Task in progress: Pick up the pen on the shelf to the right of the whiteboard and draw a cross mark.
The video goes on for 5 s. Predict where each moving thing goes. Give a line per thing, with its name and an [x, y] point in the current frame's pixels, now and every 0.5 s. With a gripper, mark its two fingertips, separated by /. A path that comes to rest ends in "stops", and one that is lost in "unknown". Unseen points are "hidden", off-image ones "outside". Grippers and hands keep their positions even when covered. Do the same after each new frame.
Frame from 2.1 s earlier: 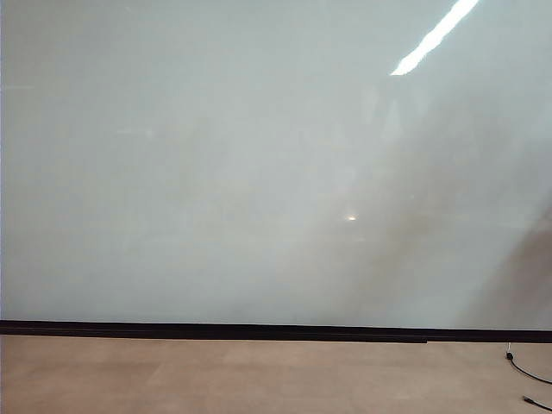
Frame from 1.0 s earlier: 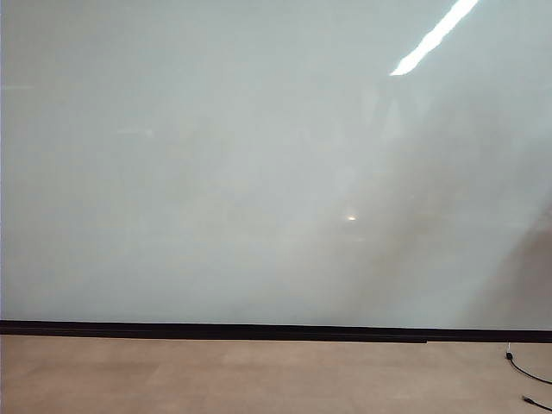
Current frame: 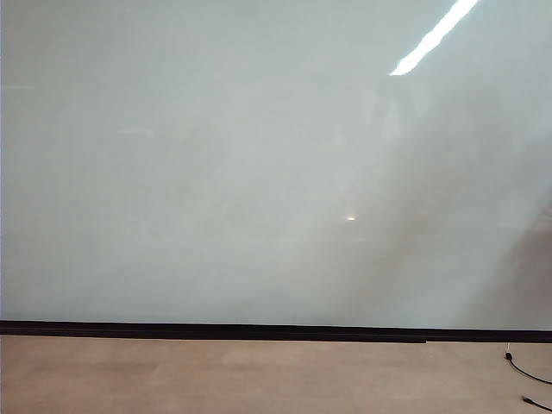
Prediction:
black and white marker pen: hidden hidden hidden hidden [465, 122] [357, 139] [336, 153] [331, 142] [325, 143] stops
robot's right gripper: outside outside outside outside [476, 113]/[482, 115] [361, 128]/[366, 131] [340, 143]/[344, 146] [337, 134]/[342, 137] [328, 135]/[333, 138] [332, 138]/[337, 141] [335, 139]/[339, 142]

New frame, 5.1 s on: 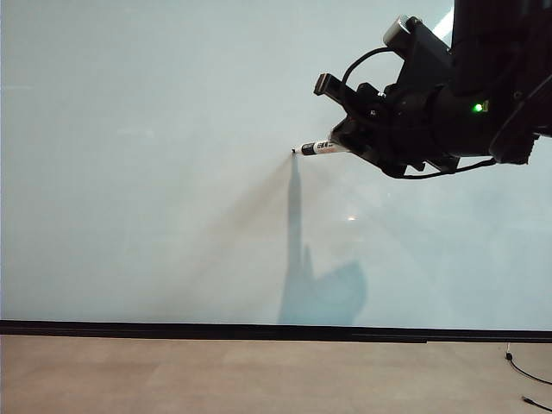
black and white marker pen: [326, 147] [333, 156] [352, 172] [351, 170] [333, 158] [324, 167] [330, 176] [320, 176] [322, 177] [327, 165] [342, 145]
robot's right gripper: [335, 140]/[340, 143] [341, 148]/[346, 150] [357, 164]/[362, 167] [373, 178]/[379, 181] [340, 141]/[345, 142] [319, 153]/[325, 152] [330, 163]/[335, 162] [317, 165]/[322, 164] [325, 164]/[330, 164] [330, 151]/[335, 150] [344, 126]/[349, 125]

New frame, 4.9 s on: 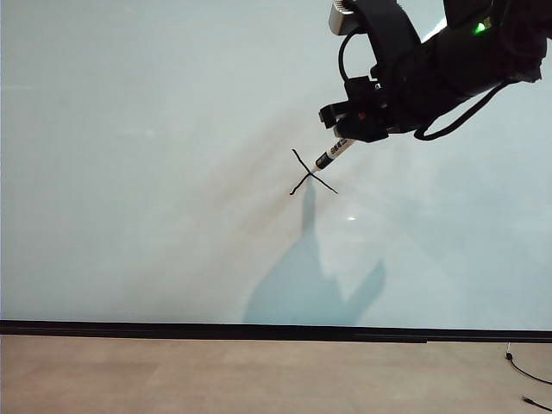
black and white marker pen: [337, 150] [351, 131] [360, 114] [368, 92] [452, 112] [534, 130] [547, 145] [550, 166] hidden hidden hidden
robot's right gripper: [340, 131]/[345, 130] [352, 112]/[357, 111] [359, 97]/[364, 96] [368, 72]/[374, 70] [471, 83]/[478, 82] [550, 96]/outside outside outside outside stops

